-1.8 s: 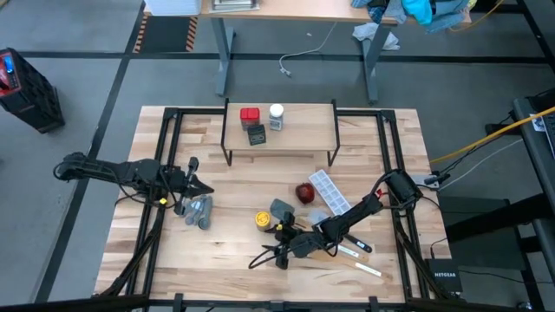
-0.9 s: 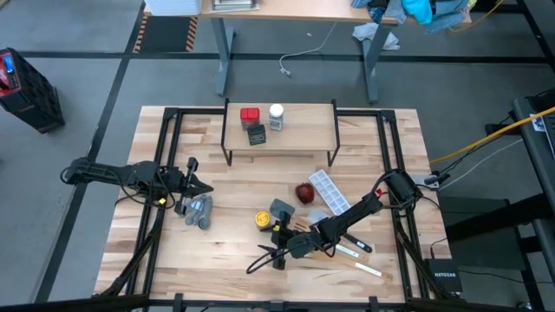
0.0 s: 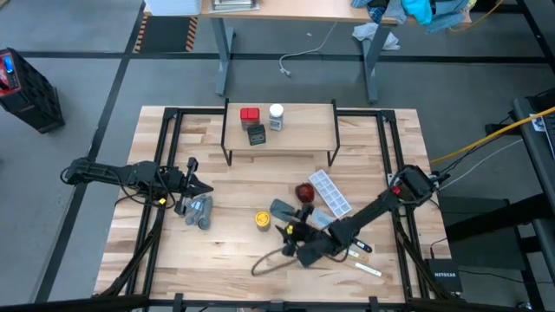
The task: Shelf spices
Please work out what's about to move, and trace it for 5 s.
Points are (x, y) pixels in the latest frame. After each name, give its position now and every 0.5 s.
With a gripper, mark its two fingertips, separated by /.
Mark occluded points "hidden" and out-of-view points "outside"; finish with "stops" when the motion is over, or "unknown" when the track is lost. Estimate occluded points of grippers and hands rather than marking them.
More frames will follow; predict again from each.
yellow-lidded spice jar: (263, 221) (263, 221) (262, 223) (260, 224) (257, 224) (257, 221) (269, 202) (284, 156) (286, 133) (291, 132) (292, 133)
robot's right gripper: (276, 227)/(282, 214) (271, 229)/(274, 216) (264, 229)/(266, 216) (261, 233)/(263, 220) (257, 231)/(259, 219) (256, 229)/(257, 221) (268, 207)/(269, 197) (284, 162)/(288, 152) (287, 137)/(289, 128) (293, 136)/(295, 128) (293, 138)/(295, 128)

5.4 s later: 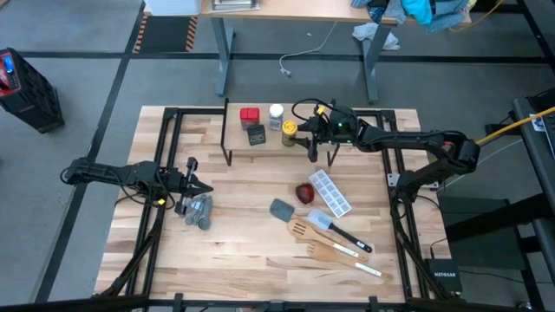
robot's right gripper: (290, 139)/(292, 130) (289, 138)/(291, 129) (289, 138)/(291, 129) (289, 138)/(291, 129) (289, 137)/(292, 125) (288, 142)/(292, 124) (290, 141)/(293, 123) (304, 141)/(308, 123) (321, 162)/(324, 141) (333, 170)/(336, 149) (337, 174)/(340, 154)

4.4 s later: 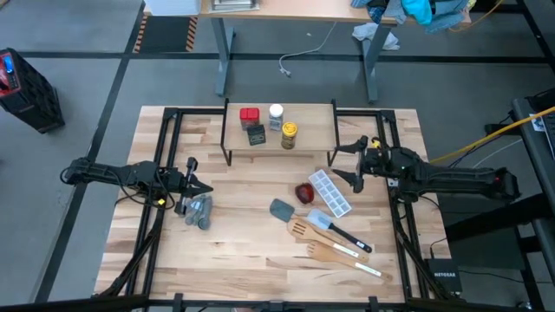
robot's right gripper: (331, 169)/(334, 148) (337, 173)/(340, 153) (338, 171)/(344, 152) (340, 167)/(347, 148) (341, 175)/(344, 156) (342, 169)/(343, 161) stops

